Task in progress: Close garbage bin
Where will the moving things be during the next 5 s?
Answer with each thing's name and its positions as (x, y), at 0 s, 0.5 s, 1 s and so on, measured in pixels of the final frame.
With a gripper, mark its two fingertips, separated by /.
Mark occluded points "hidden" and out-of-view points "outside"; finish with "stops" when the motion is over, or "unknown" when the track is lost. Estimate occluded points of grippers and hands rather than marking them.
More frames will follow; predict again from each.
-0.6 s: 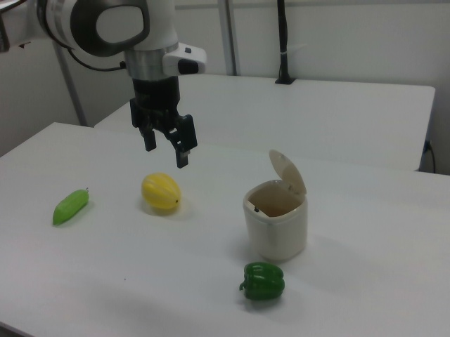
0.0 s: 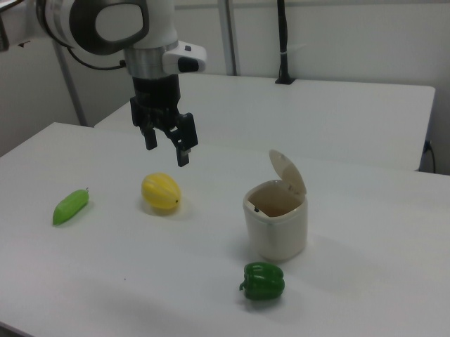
cream garbage bin lid: (288, 173) (288, 173) (288, 173) (287, 173) (287, 173) (286, 174) (282, 183) (277, 191) (273, 199) stops
gripper: (184, 164)/(155, 150) (184, 161)/(164, 150) (211, 142)/(210, 141) (280, 139)/(279, 138) (309, 153)/(309, 152) (287, 161)/(287, 161) (266, 193)/(266, 193) (263, 208)/(263, 208) (262, 197)/(262, 197) (215, 169)/(213, 167) (160, 171)/(142, 162)

